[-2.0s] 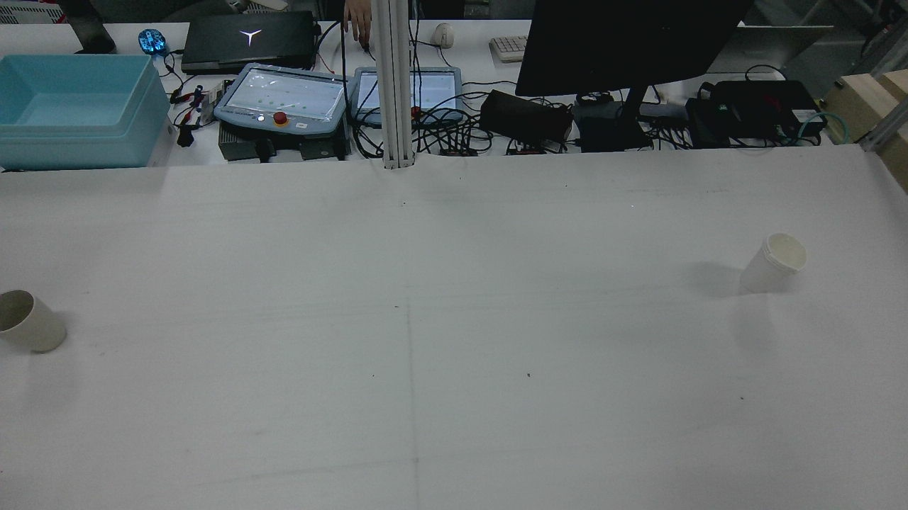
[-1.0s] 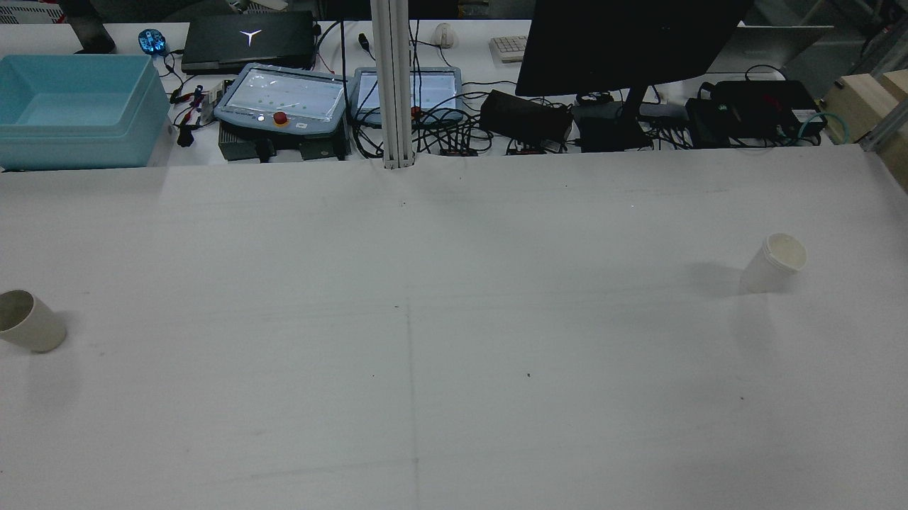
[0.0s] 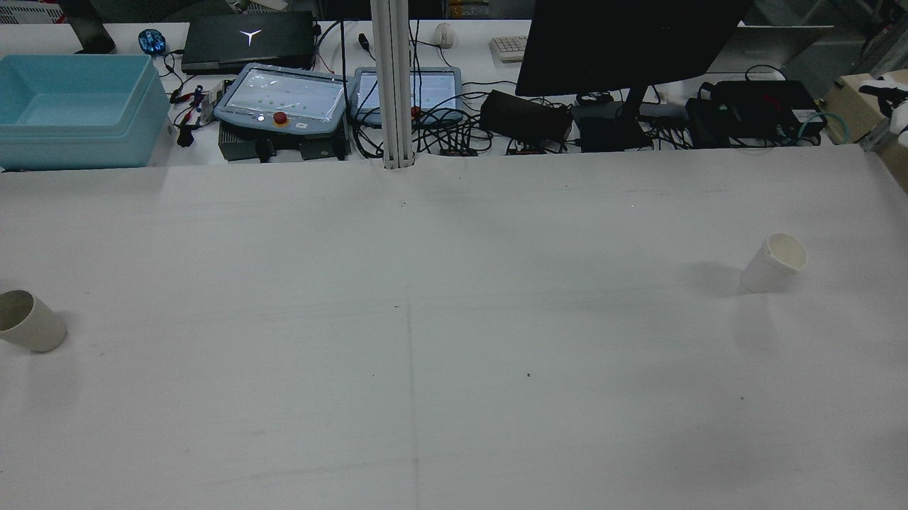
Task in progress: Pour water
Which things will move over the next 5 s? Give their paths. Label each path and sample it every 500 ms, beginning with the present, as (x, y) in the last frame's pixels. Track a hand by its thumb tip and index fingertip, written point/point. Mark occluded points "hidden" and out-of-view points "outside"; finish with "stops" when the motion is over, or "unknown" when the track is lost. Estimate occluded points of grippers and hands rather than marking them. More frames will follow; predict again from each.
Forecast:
beige paper cup: (30, 322) (30, 322) (30, 322) (30, 322) (29, 322) (25, 326) (15, 326) (5, 320) (2, 323) (0, 328) hidden
left robot hand: outside outside outside outside (31, 353)/(55, 263) (27, 348)/(46, 298) (28, 349)/(40, 305) (23, 341)/(33, 303) (13, 340)/(22, 306) (4, 342)/(11, 309) (0, 345)/(5, 311)
right robot hand: (899, 137)/(860, 89) (877, 137)/(835, 88) (870, 138)/(827, 88) (867, 138)/(824, 88) (864, 139)/(822, 88) (864, 141)/(823, 89) (873, 152)/(836, 97) (867, 214)/(849, 160) (835, 247)/(821, 193) (798, 270)/(784, 215) (780, 274)/(767, 229)

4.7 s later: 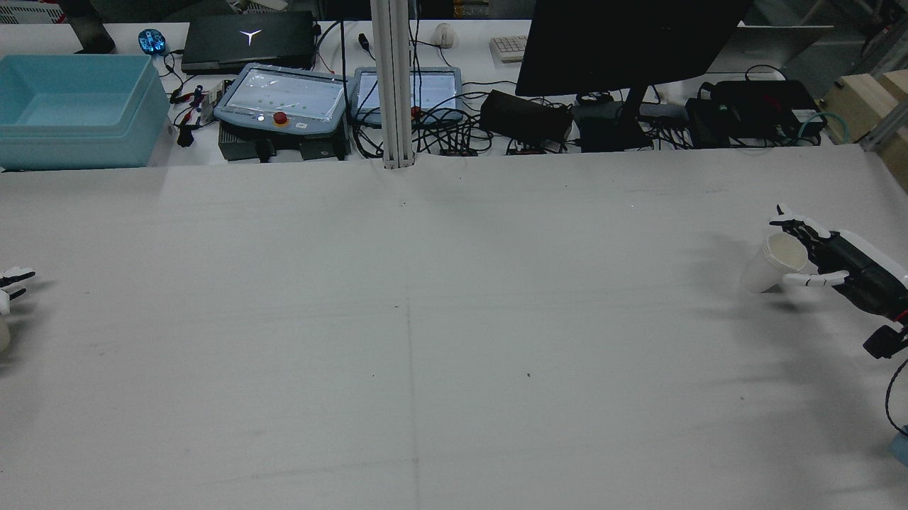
beige paper cup: (0, 330) hidden hidden (1, 316) (53, 299) (135, 272) (247, 264) (368, 262) (379, 226) (368, 204) (268, 234)
white paper cup: (775, 264) (774, 262) (778, 262) (799, 221) (816, 143) (827, 61) (737, 58) (608, 90) (501, 198) (538, 178) (786, 99)
left robot hand: (0, 343)/(7, 310) (0, 346)/(3, 311) (0, 348)/(1, 312) (3, 339)/(9, 301) (63, 319)/(73, 280) (156, 297)/(166, 259) (269, 291)/(279, 256) (385, 290)/(396, 258) (396, 253)/(409, 220) (389, 230)/(400, 195) (290, 259)/(304, 223)
right robot hand: (785, 278)/(770, 222) (777, 272)/(765, 233) (778, 265)/(757, 230) (797, 215)/(765, 174) (809, 129)/(778, 96) (813, 39)/(785, 21) (718, 43)/(691, 19) (585, 86)/(557, 49) (470, 202)/(453, 163) (511, 179)/(494, 139) (775, 90)/(762, 50)

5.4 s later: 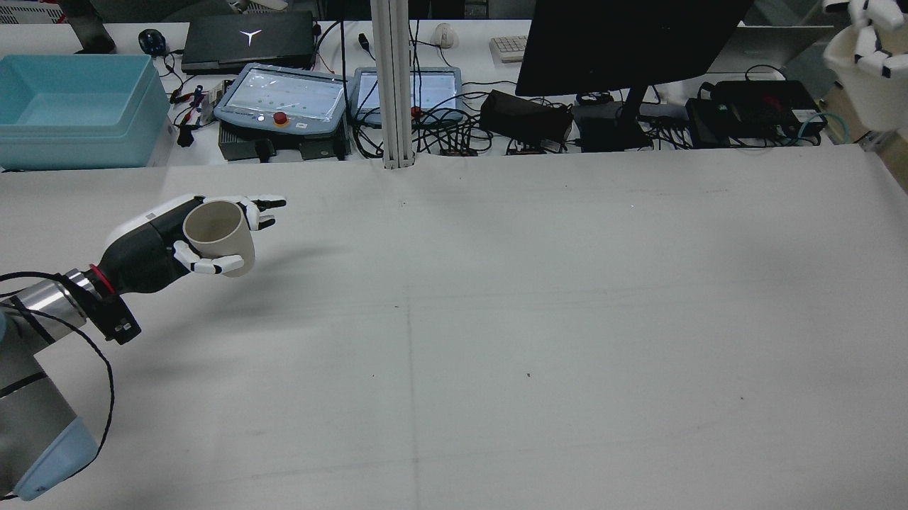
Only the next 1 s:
beige paper cup: (220, 237) (93, 261) (14, 305)
white paper cup: (871, 75) (774, 137) (760, 126)
left robot hand: (243, 261)/(255, 225) (115, 284)/(130, 247) (27, 327)/(41, 290)
right robot hand: (861, 60)/(864, 28) outside (888, 190)/(881, 156)

